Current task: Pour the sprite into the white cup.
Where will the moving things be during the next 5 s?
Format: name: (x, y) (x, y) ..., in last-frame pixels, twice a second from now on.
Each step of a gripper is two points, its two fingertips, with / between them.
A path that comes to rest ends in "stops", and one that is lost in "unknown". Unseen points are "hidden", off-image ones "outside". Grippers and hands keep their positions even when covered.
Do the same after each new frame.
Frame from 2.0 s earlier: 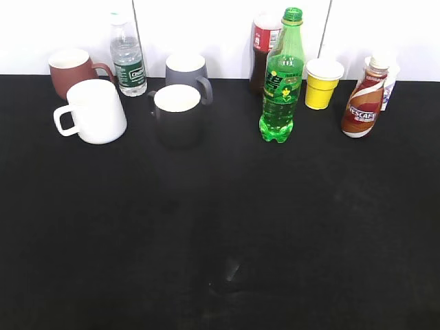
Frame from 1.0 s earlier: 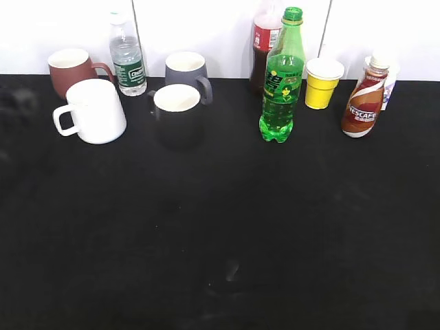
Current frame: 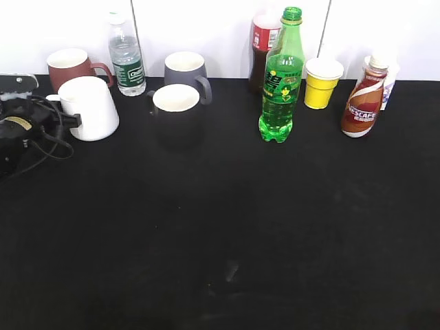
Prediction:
white mug: (86, 109) (83, 127) (81, 131) (81, 131) (81, 131) (112, 146) (135, 143) (134, 139) stops
green Sprite bottle: (283, 80) (283, 80) (283, 80) (283, 80) (280, 79) (226, 45) (207, 65) (204, 56) (203, 54) stops
robot's left gripper: (53, 105)/(58, 105) (21, 93)/(25, 93) (43, 115)/(46, 115) (43, 114)/(47, 115) (43, 114)/(47, 114) (85, 122)/(88, 123) (110, 115)/(114, 117) (105, 112)/(108, 113) stops
robot's right gripper: outside outside (308, 116)/(346, 107) (262, 105)/(296, 100) (262, 104)/(283, 101) (214, 76)/(235, 63) (233, 76)/(242, 49) (242, 47)/(245, 19) (243, 41)/(246, 12) (244, 37)/(246, 9) (244, 36)/(246, 8)

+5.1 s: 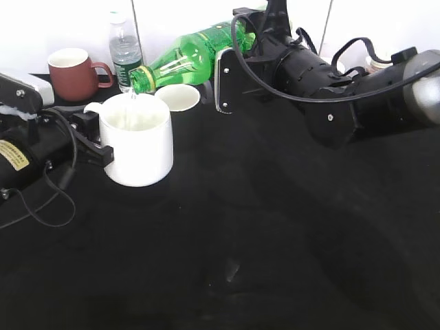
white mug: (133, 139) (133, 138) (130, 134) (114, 118) (101, 106) stops
green Sprite bottle: (202, 51) (202, 51) (220, 24) (226, 23) (233, 22) (252, 44) (269, 77) stops
robot's left gripper: (105, 109)/(108, 110) (104, 108)/(108, 109) (98, 106)/(101, 107) (50, 86)/(53, 86) (63, 100)/(75, 100) (48, 111)/(70, 113) (52, 105)/(75, 107) (24, 191)/(59, 192) outside stops
robot's right gripper: (244, 36)/(246, 7) (244, 36)/(246, 7) (231, 45)/(249, 22) (212, 46)/(236, 36) (212, 46)/(235, 36) (258, 74)/(280, 70) (250, 102)/(278, 97) (269, 153)/(302, 146) outside outside outside

